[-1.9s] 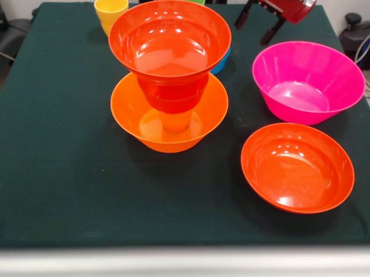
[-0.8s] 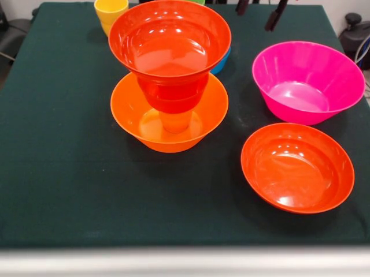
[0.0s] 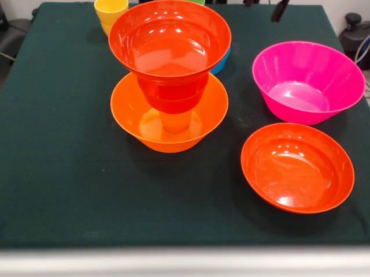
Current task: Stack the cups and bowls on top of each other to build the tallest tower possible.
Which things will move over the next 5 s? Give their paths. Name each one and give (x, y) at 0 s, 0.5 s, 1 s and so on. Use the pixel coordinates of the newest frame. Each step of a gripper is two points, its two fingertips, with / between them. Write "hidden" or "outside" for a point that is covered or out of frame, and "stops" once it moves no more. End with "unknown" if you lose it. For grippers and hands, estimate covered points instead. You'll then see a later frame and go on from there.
gripper: (272, 21)/(252, 10) (273, 13)/(254, 2) (275, 15)/(257, 5) (272, 25)/(254, 15) (261, 32)/(244, 22) (260, 30)/(243, 20) (260, 30)/(243, 20) (258, 30)/(242, 20) (251, 34)/(235, 24) (247, 35)/(231, 25) (245, 36)/(229, 26)

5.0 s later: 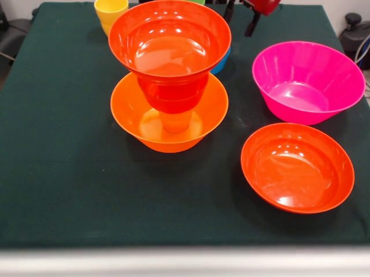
gripper: (245, 36)/(229, 26) (243, 38)/(227, 28) (242, 38)/(227, 28) (242, 41)/(226, 31) (241, 41)/(225, 31) (236, 45)/(221, 34) (232, 46)/(218, 36) (228, 48)/(214, 38) (221, 44)/(220, 43) stops

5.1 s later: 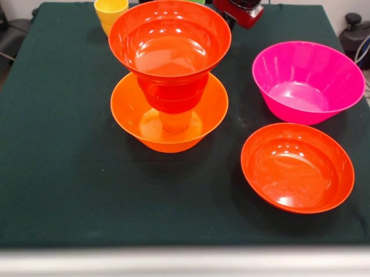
blue bowl: hidden (206, 20) (210, 21) (215, 22) (235, 16) (245, 5) (248, 0) hidden hidden hidden hidden
gripper: (221, 40)/(221, 40) (228, 33)/(228, 33) (233, 32)/(233, 32) (239, 31)/(239, 31) (255, 25)/(255, 25) (268, 12)/(268, 12) outside outside outside outside outside

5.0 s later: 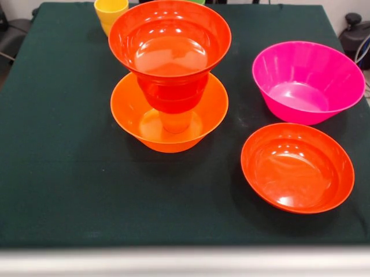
blue bowl: hidden hidden hidden hidden hidden hidden (151, 0) (139, 0) (132, 0) (144, 0) (148, 0)
wide red-orange bowl: (170, 42) (170, 42) (170, 42) (170, 42) (170, 42) (170, 42) (170, 42) (169, 53) (171, 169) (178, 198) (180, 204)
small red bowl: (172, 84) (172, 84) (172, 84) (172, 84) (172, 84) (172, 84) (172, 84) (172, 92) (168, 101) (163, 108) (162, 110)
red cup: (172, 73) (172, 73) (172, 73) (172, 73) (172, 73) (172, 73) (172, 73) (171, 83) (156, 114) (150, 114) (149, 114)

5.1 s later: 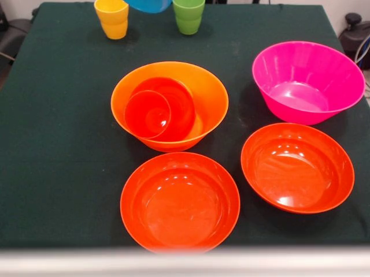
blue bowl: (148, 0) (143, 3) (116, 22) (94, 35) (84, 55) (77, 74) (64, 94) (45, 116) (34, 130) stops
gripper: outside (174, 8)/(174, 8) (146, 33)/(146, 33) (127, 48)/(127, 48) (120, 67)/(120, 67) (112, 84)/(112, 84) (98, 100)/(98, 100) (86, 121)/(82, 119) (89, 128)/(70, 120) (90, 127)/(70, 120) (98, 118)/(77, 110)

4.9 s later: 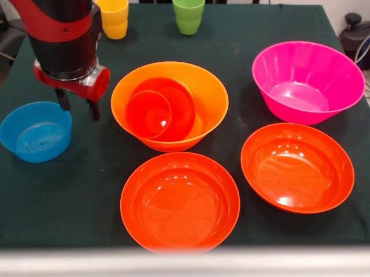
gripper: (95, 122)/(74, 114) (107, 106)/(83, 99) (108, 102)/(83, 94) (116, 108)/(90, 100) (143, 111)/(116, 103) (155, 113)/(128, 106) (157, 119)/(132, 112) (158, 123)/(134, 116) (156, 123)/(132, 116) (160, 121)/(136, 114) (167, 111)/(143, 105)

